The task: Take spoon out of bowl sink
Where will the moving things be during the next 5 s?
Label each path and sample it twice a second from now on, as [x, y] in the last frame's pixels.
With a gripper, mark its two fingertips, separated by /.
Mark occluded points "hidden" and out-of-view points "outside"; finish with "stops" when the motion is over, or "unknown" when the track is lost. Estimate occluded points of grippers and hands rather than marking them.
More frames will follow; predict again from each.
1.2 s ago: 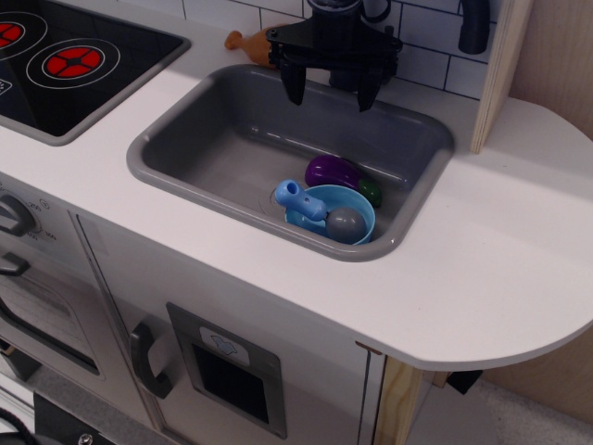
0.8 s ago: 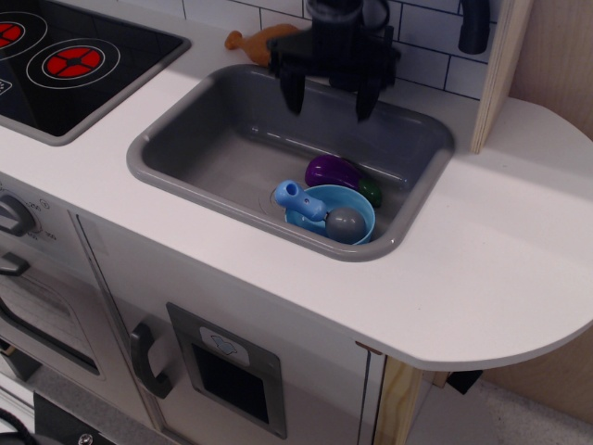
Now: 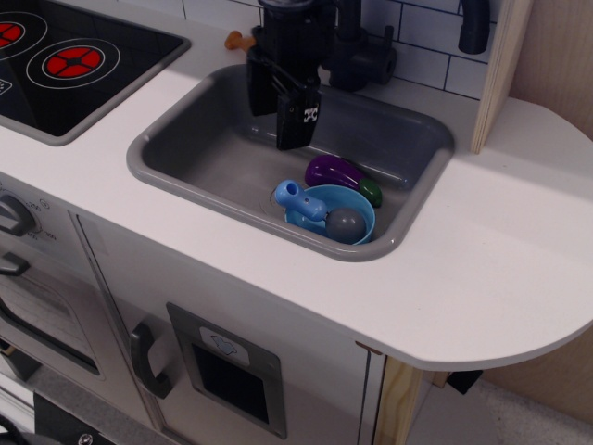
spoon with blue handle and gray head: [322, 212] [322, 212] [322, 212] [325, 211] [330, 208] [335, 205] [300, 164] [269, 147] [272, 157] [268, 165] [263, 173]
black robot gripper: [262, 114]/[294, 146] [296, 146]/[289, 189] [316, 169]/[288, 216] [315, 172]/[290, 212] [314, 179]/[297, 207] [313, 186]/[304, 202] [274, 150]/[270, 163] [240, 145]/[245, 157] [240, 163]/[255, 175] [229, 167]/[256, 189] [219, 172]/[257, 203]

